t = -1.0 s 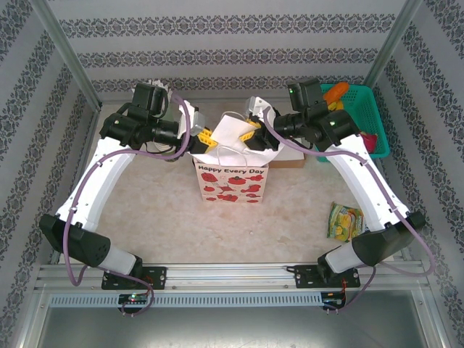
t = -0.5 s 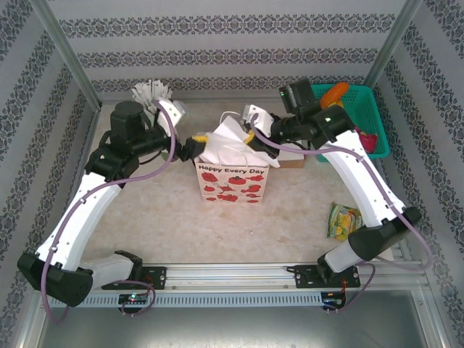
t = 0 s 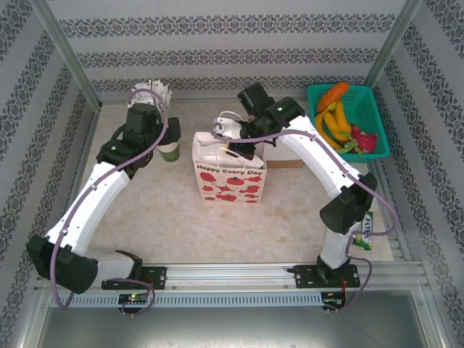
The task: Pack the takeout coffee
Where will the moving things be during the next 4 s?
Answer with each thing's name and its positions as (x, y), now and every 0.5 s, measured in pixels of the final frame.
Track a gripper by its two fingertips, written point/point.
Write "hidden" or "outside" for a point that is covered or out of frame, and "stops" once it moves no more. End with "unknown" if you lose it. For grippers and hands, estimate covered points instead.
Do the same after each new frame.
robot's left gripper: (142, 127)/(172, 123) (153, 150)/(180, 142) (154, 151)/(180, 143) (165, 159)/(191, 151) (121, 162)/(149, 151) (106, 181)/(131, 172) (121, 169)/(146, 165) (126, 166)/(151, 164) (136, 166)/(160, 165)
robot's right gripper: (227, 153)/(227, 152) (222, 157)/(222, 156) (222, 152)/(224, 136) (256, 130)/(278, 106) (310, 140)/(339, 142) (302, 163)/(327, 166) (296, 161)/(320, 161) (301, 158)/(326, 159) (302, 158)/(326, 159)

